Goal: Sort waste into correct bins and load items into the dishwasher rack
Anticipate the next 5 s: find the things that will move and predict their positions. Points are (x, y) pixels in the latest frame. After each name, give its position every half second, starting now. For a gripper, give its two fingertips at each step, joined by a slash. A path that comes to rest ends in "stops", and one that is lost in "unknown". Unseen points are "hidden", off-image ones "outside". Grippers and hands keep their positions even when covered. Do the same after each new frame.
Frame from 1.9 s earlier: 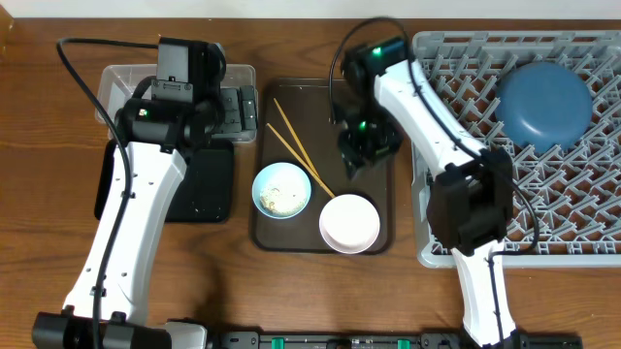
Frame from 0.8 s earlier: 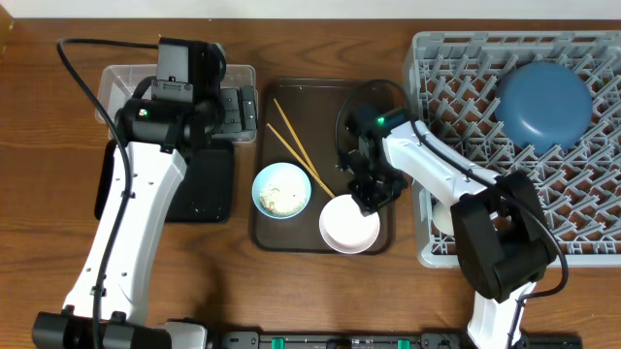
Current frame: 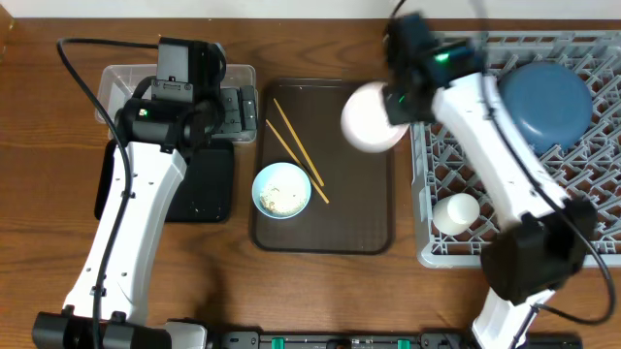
pink bowl: (374, 117) hidden (475, 58) (453, 74) (440, 88) (438, 91) stops
rice: (281, 198) (281, 198) (281, 198) (281, 198) (281, 198) (281, 198) (281, 198) (281, 198) (281, 198) (285, 193) (275, 186)
robot's left gripper: (204, 106)/(253, 105) (204, 106)/(253, 105) (204, 106)/(253, 105) (204, 106)/(253, 105) (204, 106)/(253, 105) (204, 106)/(253, 105) (214, 108)/(261, 105) (285, 146)/(315, 147) (306, 177)/(327, 178) (314, 184)/(316, 184) (300, 171)/(301, 171)
robot's right gripper: (416, 101)/(416, 101) (501, 32)/(501, 32) (489, 51)/(489, 51) (444, 64)/(459, 54) (412, 75)/(449, 53) (342, 96)/(388, 77) (403, 85)/(451, 84) (434, 83)/(483, 88) (434, 88)/(483, 93) stops

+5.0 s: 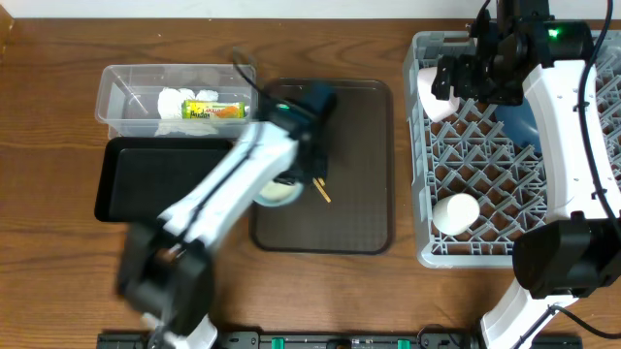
light blue bowl: (276, 179) (197, 165) (186, 155) (184, 150) (172, 147) (172, 147) (172, 147) (194, 157) (230, 173) (267, 189) (282, 196)
rice: (275, 186) (194, 171) (178, 174) (179, 188) stops
robot's left gripper: (300, 171)/(301, 171) (215, 148)/(216, 148) (182, 140)/(182, 139) (167, 132)/(167, 131) (153, 132)/(152, 131) (153, 132)/(152, 131) (152, 132)/(152, 131) (160, 132)/(159, 131) (257, 151)/(257, 151) (293, 186)/(294, 186) (303, 196)/(306, 196)
robot's right gripper: (434, 89)/(482, 94) (435, 91)/(482, 96) (435, 91)/(482, 95) (435, 89)/(482, 94) (435, 90)/(482, 94) (435, 91)/(482, 95) (435, 90)/(482, 95) (435, 91)/(482, 95) (414, 87)/(460, 87) (406, 88)/(452, 88) (405, 88)/(452, 87)

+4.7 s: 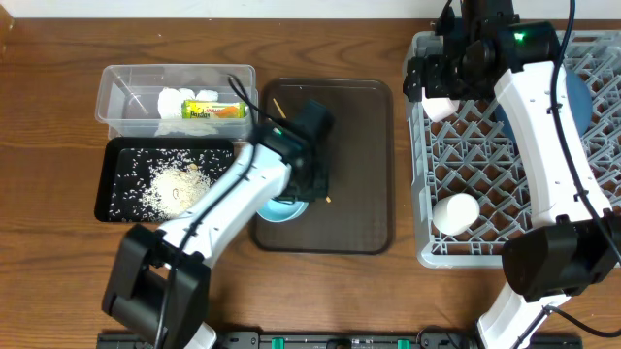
light blue bowl: (281, 195) (282, 196) (282, 198) (282, 198) (282, 198) (282, 198) (285, 199) (339, 136) hidden hidden (489, 132)
robot's left gripper: (309, 193)/(310, 193) (299, 194)/(313, 193) (229, 170)/(251, 159) (178, 170)/(201, 155) (170, 176)/(204, 155) stops
robot's right gripper: (405, 88)/(452, 87) (405, 88)/(452, 87) (346, 107)/(386, 100) (291, 178)/(314, 171) (303, 189)/(319, 185) (309, 192)/(317, 191) (312, 193)/(312, 193) (345, 149)/(345, 149) (524, 96)/(524, 96) (531, 116)/(531, 116) (533, 118)/(533, 118)

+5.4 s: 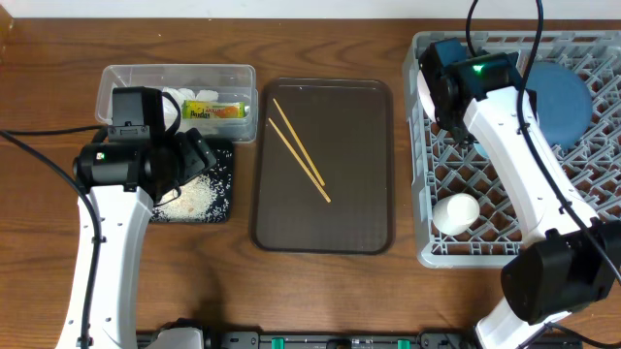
light blue bowl: (489, 132) (487, 127) (493, 122) hidden hidden (444, 164) stops
wooden chopstick: (299, 142) (299, 142) (299, 142) (299, 142) (299, 142) (299, 142) (299, 142) (302, 142) (305, 143) (346, 122) (441, 68)
robot's right gripper: (533, 119)/(533, 119) (529, 110)/(529, 110) (512, 112)/(512, 112) (475, 114)/(479, 110) (433, 136)/(463, 111) (328, 93)/(367, 81) (300, 145)/(320, 135) (306, 150)/(318, 144) (318, 161)/(321, 159) (329, 157)/(329, 157) (450, 86)/(450, 86)

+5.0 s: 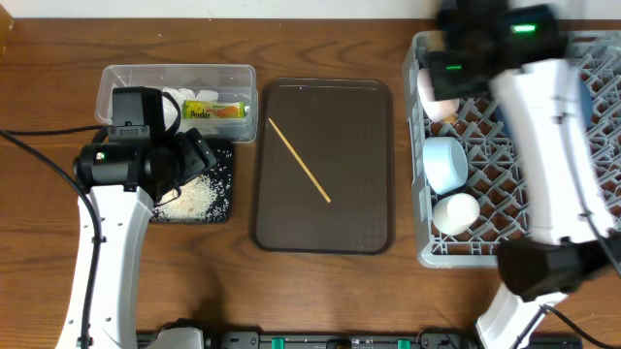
wooden chopstick: (441, 68) (501, 84) (477, 124) (477, 124) (477, 124) (477, 124) (477, 124) (477, 124) (477, 124) (472, 126) (469, 128)
wooden chopstick: (299, 160) (299, 160) (299, 160) (299, 160) (299, 160) (299, 161) (354, 96) (449, 72) (488, 104) (485, 129) (483, 133)
robot's right gripper: (450, 86)/(450, 86) (501, 114)/(501, 114) (476, 108)/(499, 106) (317, 121)/(335, 108) (299, 174)/(311, 162) (312, 173)/(312, 173) (337, 135)/(337, 135) (471, 88)/(471, 88) (495, 129)/(495, 129) (476, 133)/(506, 131) (511, 92)/(586, 85)

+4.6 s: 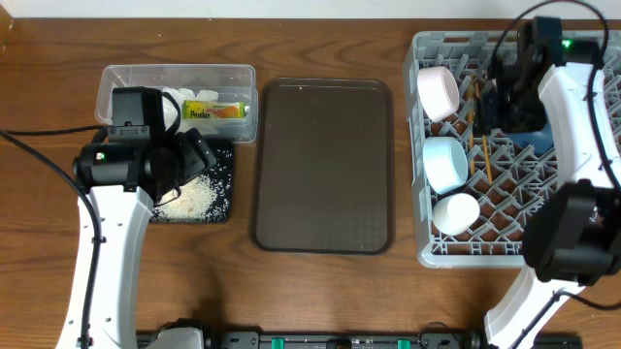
robot's left gripper: (167, 178)/(207, 154) (167, 178)/(207, 154) (167, 178)/(207, 154) (167, 178)/(207, 154) (167, 178)/(207, 154) (167, 178)/(207, 154) (167, 178)/(207, 154) (161, 180)/(202, 156) (151, 162)/(198, 152) (178, 192)/(224, 193) (178, 197)/(224, 198)
robot's right gripper: (476, 127)/(508, 124) (524, 108)/(605, 100) (559, 156)/outside (475, 161)/(540, 148) (447, 202)/(502, 189) stops

